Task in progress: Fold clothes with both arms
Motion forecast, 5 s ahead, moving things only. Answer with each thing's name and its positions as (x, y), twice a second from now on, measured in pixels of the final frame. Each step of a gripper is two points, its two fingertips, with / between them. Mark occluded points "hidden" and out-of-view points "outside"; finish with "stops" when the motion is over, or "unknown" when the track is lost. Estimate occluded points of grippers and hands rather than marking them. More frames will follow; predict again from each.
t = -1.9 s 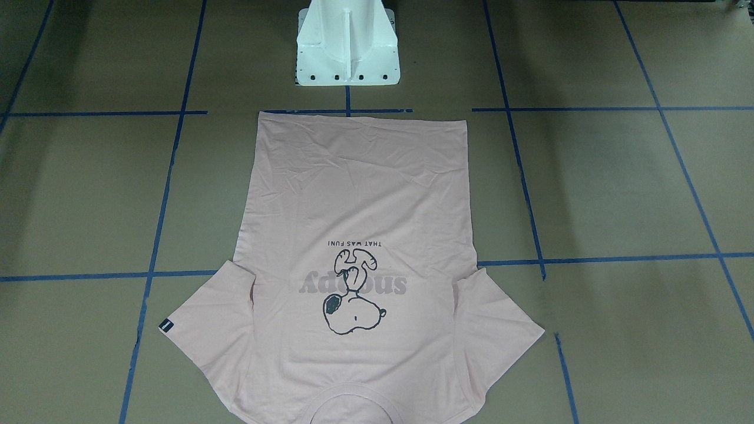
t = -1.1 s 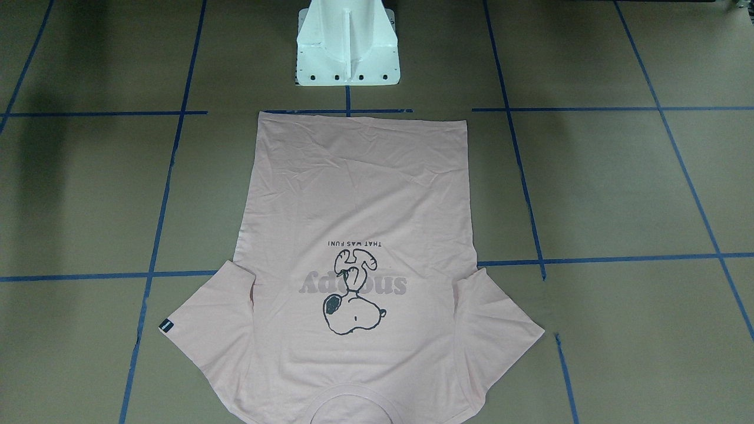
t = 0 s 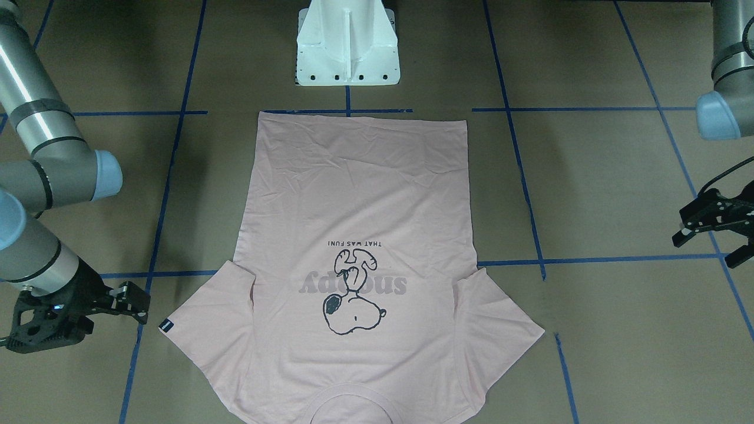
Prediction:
pink Snoopy T-shirt: (355, 280) (355, 280) (355, 280) (355, 280) (355, 280) (356, 280) (364, 279) (366, 279) stops
robot's left gripper: (726, 264)/(677, 244) (723, 266)/(673, 248) (722, 266)/(673, 248) (723, 264)/(674, 246) (727, 263)/(677, 244) (728, 263)/(678, 244) (729, 263)/(679, 244) (729, 262)/(679, 244) (728, 262)/(679, 244) (711, 272)/(661, 256) (612, 293)/(564, 286)
robot's right gripper: (143, 321)/(92, 330) (184, 324)/(135, 332) (189, 328)/(140, 335) (185, 329)/(140, 335) (173, 333)/(161, 335) (175, 333)/(175, 333) (219, 318)/(219, 318) (301, 318)/(301, 318) (310, 330)/(310, 330) (326, 319)/(295, 323) (286, 270)/(237, 267)

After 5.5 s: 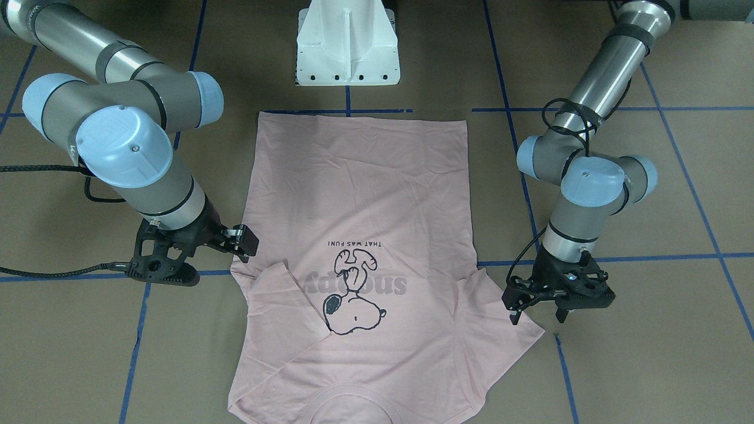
robot's left gripper: (558, 320)/(515, 321) (556, 325)/(515, 327) (548, 328)/(520, 329) (535, 331)/(528, 331) (521, 334)/(521, 334) (466, 337)/(466, 337) (421, 347)/(421, 348) (408, 343)/(407, 343) (409, 326)/(375, 328) (446, 276)/(402, 276) (502, 225)/(458, 222)
robot's right gripper: (246, 258)/(196, 253) (246, 258)/(197, 253) (247, 258)/(197, 253) (247, 258)/(198, 253) (247, 258)/(197, 253) (248, 257)/(198, 253) (248, 256)/(199, 252) (248, 256)/(198, 252) (250, 253)/(201, 250) (242, 206)/(196, 207) (267, 150)/(226, 148)

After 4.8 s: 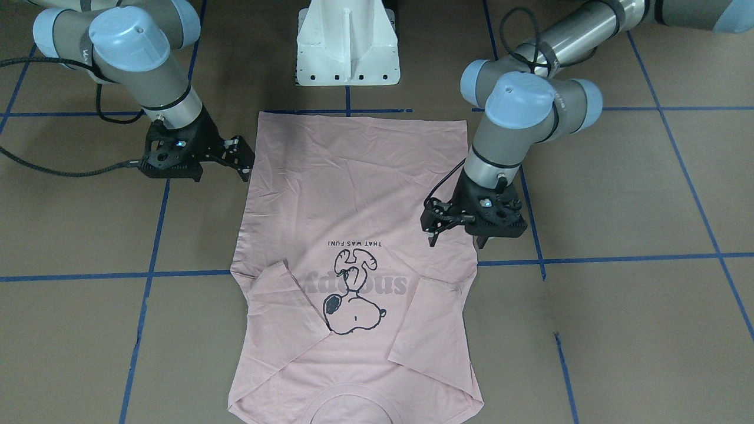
robot's left gripper: (486, 238)/(442, 235) (509, 220)/(464, 216) (509, 219)/(465, 216) (508, 219)/(464, 216) (505, 219)/(461, 216) (505, 219)/(461, 216) (505, 220)/(461, 216) (505, 220)/(461, 217) (509, 220)/(466, 219) (495, 180)/(458, 184) (498, 136)/(465, 143)
robot's right gripper: (253, 169)/(210, 168) (279, 128)/(241, 126) (281, 121)/(244, 118) (281, 120)/(245, 117) (282, 120)/(246, 117) (279, 122)/(245, 119) (272, 123)/(252, 121) (268, 121)/(262, 121) (269, 117)/(268, 117) stops

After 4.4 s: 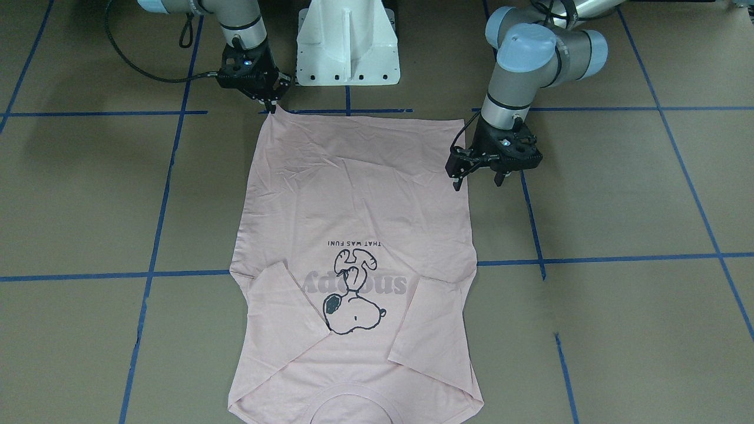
pink Snoopy T-shirt: (357, 276) (357, 276) (357, 276) (357, 276) (357, 276) (357, 276) (357, 276) (357, 276) (357, 276) (357, 276) (354, 247)
robot's left gripper: (496, 190)/(458, 193) (500, 141)/(466, 147) (488, 136)/(456, 145) (482, 140)/(451, 149) (475, 131)/(444, 139) (473, 128)/(443, 135) (470, 126)/(442, 133) (465, 128)/(446, 133) (455, 130)/(453, 130) (454, 122)/(453, 122) (445, 101)/(444, 101)
robot's right gripper: (273, 113)/(272, 113) (273, 113)/(273, 113) (273, 114)/(272, 114) (272, 114)/(272, 114) (272, 114)/(272, 114) (273, 114)/(272, 114) (272, 114)/(271, 114) (271, 115)/(270, 115) (270, 116)/(269, 116) (269, 114)/(268, 114) (250, 89)/(250, 89)

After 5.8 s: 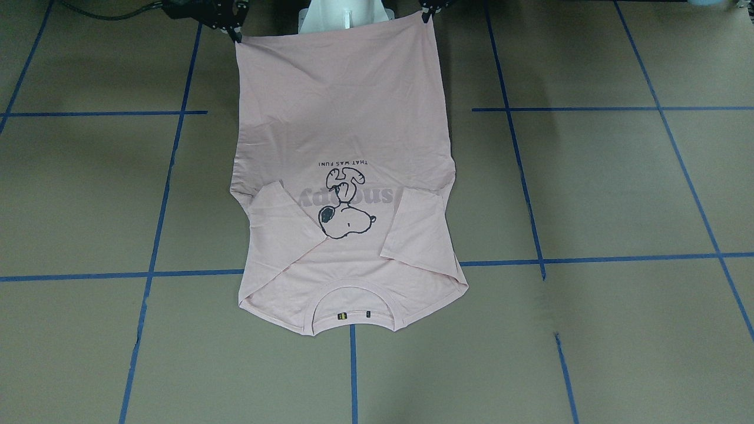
pink Snoopy T-shirt: (346, 178) (348, 202) (350, 226) (351, 235) (352, 244) (352, 253) stops
robot's left gripper: (426, 24)/(425, 24) (434, 66)/(433, 66) (446, 151)/(445, 151) (483, 238)/(482, 238) (487, 264)/(486, 264) (484, 267)/(483, 267) (479, 267)/(477, 268) (494, 264)/(463, 266) (491, 251)/(448, 252) (485, 245)/(441, 244) (483, 244)/(440, 243)
robot's right gripper: (240, 42)/(239, 42) (244, 109)/(243, 109) (229, 202)/(228, 202) (239, 277)/(238, 277) (233, 319)/(232, 319) (234, 324)/(234, 324) (249, 311)/(248, 311) (249, 310)/(229, 311) (235, 264)/(190, 268) (255, 207)/(213, 208) (257, 205)/(217, 205)

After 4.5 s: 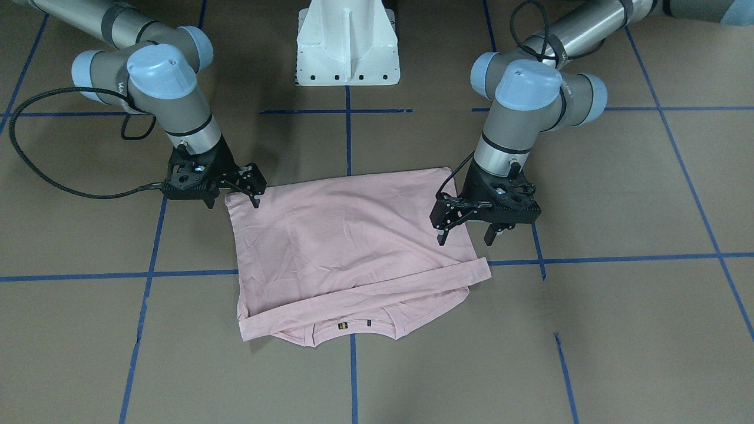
pink Snoopy T-shirt: (352, 254) (352, 254) (352, 254) (352, 254) (352, 254) (332, 230) (308, 203) (287, 179) (284, 177) stops
robot's left gripper: (485, 245)/(441, 244) (483, 244)/(440, 243) (483, 244)/(440, 243) (483, 244)/(441, 243) (485, 244)/(442, 243) (485, 244)/(442, 243) (485, 243)/(442, 243) (483, 241)/(440, 241) (470, 229)/(428, 227) (435, 174)/(397, 180) (421, 150)/(387, 160)
robot's right gripper: (256, 206)/(214, 207) (257, 205)/(217, 205) (254, 207)/(216, 206) (249, 209)/(222, 209) (238, 209)/(236, 209) (235, 199)/(234, 199) (219, 136)/(219, 137) (229, 84)/(229, 84) (262, 75)/(241, 78) (270, 99)/(233, 104) (265, 108)/(227, 112)

